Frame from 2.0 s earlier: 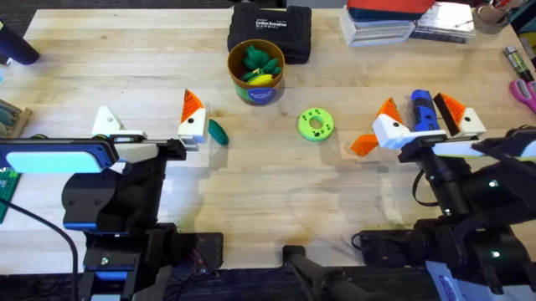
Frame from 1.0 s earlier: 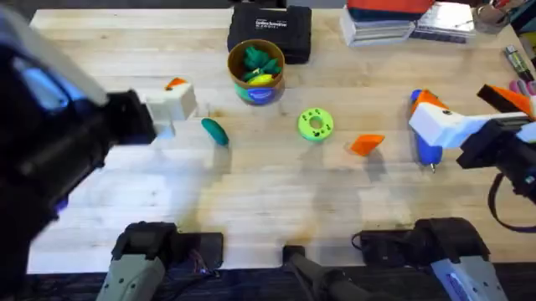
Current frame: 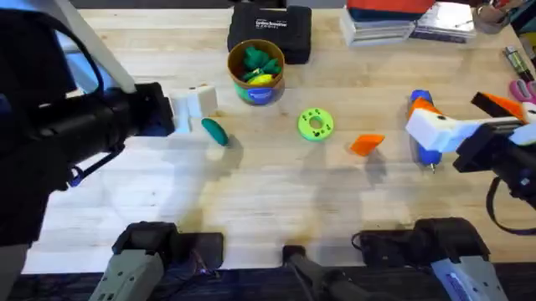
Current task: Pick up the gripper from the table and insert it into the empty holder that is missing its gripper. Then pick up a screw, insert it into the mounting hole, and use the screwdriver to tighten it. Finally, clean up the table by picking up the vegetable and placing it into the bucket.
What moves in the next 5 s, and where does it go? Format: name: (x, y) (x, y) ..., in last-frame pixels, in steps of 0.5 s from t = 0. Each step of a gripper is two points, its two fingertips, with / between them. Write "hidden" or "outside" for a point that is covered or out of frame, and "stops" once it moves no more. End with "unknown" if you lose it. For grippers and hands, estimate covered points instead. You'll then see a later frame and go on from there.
robot's left gripper: (162, 92)/(208, 89) (234, 76)/(273, 107) (255, 120)/(288, 155) (258, 124)/(289, 161) (276, 143)/(298, 189) stops
robot's right gripper: (421, 100)/(476, 98) (421, 101)/(476, 98) (421, 101)/(476, 98) (421, 101)/(476, 98) (421, 101)/(476, 98) (423, 97)/(478, 94) (388, 121)/(432, 113) (367, 147)/(400, 125) (366, 149)/(386, 134) (369, 147)/(382, 135) (373, 142)/(373, 142)

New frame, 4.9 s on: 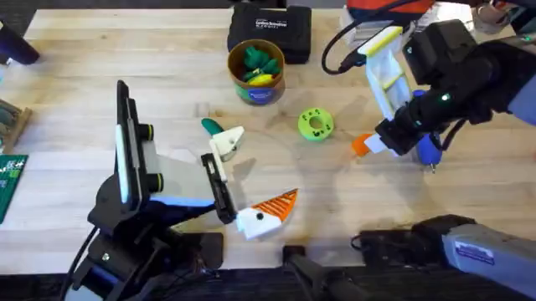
orange ribbed gripper finger: (365, 144) (374, 122) (315, 136) (276, 144) (266, 145) (258, 143) (247, 142) (240, 140) stops
robot's left gripper: (277, 144)/(299, 190) (277, 144)/(299, 190) (277, 144)/(299, 190) (277, 144)/(299, 190) (277, 144)/(299, 190) (276, 143)/(298, 189) (276, 143)/(298, 188) (272, 140)/(296, 183) stops
robot's right gripper: (374, 143)/(374, 143) (384, 125)/(384, 125) (319, 137)/(319, 137) (292, 144)/(292, 144) (280, 146)/(280, 146) (272, 139)/(272, 139) (262, 142)/(262, 142) (251, 137)/(251, 137) (247, 134)/(247, 134) stops

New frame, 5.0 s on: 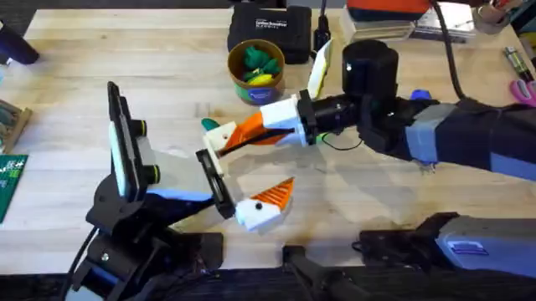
lime green ring screw holder: (316, 124) (316, 124) (316, 124) (316, 124) (316, 124) (316, 124) (316, 124) (318, 125) (321, 127) (324, 128) (326, 127)
robot's right gripper: (245, 132)/(250, 138) (245, 120)/(255, 136) (276, 102)/(293, 117) (290, 144)/(310, 109) (287, 161)/(301, 114) (316, 138)/(341, 106) (318, 140)/(333, 123) (317, 136)/(324, 129) (318, 132)/(318, 132) (326, 128)/(326, 128) (318, 72)/(318, 72)

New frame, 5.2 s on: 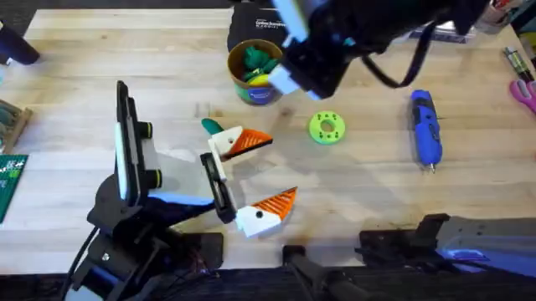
orange ribbed gripper finger: (246, 141) (246, 141) (246, 141) (246, 141) (246, 141) (247, 142) (247, 143) (247, 142) (247, 142) (251, 150) (255, 158)
small black screw: hidden hidden hidden hidden hidden hidden hidden (231, 140) (231, 140) (234, 149) (237, 157)
robot's left gripper: (276, 143)/(298, 188) (276, 143)/(298, 188) (276, 143)/(298, 188) (276, 143)/(298, 188) (276, 143)/(298, 188) (276, 144)/(298, 188) (276, 144)/(298, 189) (276, 144)/(298, 189) (276, 144)/(298, 189) (276, 144)/(298, 189) (286, 165)/(286, 165)
robot's right gripper: (283, 72)/(283, 72) (250, 106)/(250, 106) (235, 125)/(235, 125) (234, 131)/(234, 131) (233, 136)/(233, 136) (230, 137)/(230, 137) (226, 153)/(251, 112) (261, 119)/(294, 80) (318, 162)/(347, 124) (350, 203)/(370, 150) (355, 211)/(372, 155)

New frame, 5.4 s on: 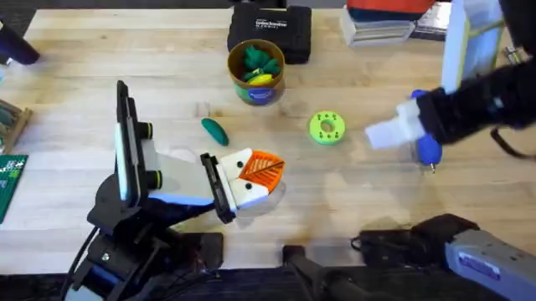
blue electric screwdriver: (426, 129) (426, 129) (426, 129) (426, 129) (426, 129) (426, 129) (433, 120) (458, 86) (430, 87) (388, 79) (338, 67)
robot's right gripper: (373, 135)/(416, 116) (403, 110)/(443, 102) (417, 107)/(455, 98) (405, 114)/(438, 106) (405, 120)/(434, 113) (418, 118)/(421, 117) (423, 111)/(423, 111) (478, 59)/(478, 59) (436, 64)/(436, 64) (385, 58)/(385, 58) (338, 22)/(339, 22)

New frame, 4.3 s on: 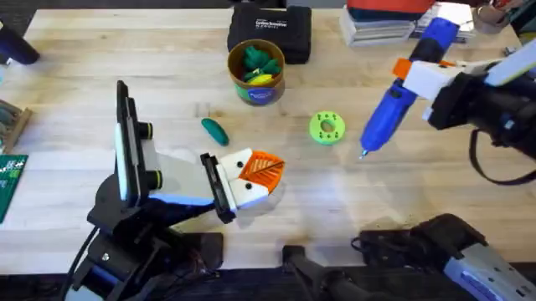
blue electric screwdriver: (408, 86) (359, 68) (307, 65) (258, 67) (233, 87) (230, 89) (230, 91) (229, 85) (228, 79) (249, 71) (305, 59)
robot's right gripper: (411, 61)/(411, 61) (359, 34)/(359, 34) (293, 19)/(293, 19) (233, 55)/(233, 54) (209, 79)/(209, 79) (207, 81)/(207, 81) (207, 85)/(207, 85) (205, 86)/(206, 86) (205, 84)/(205, 84) (205, 60)/(205, 60) (310, 33)/(310, 33)

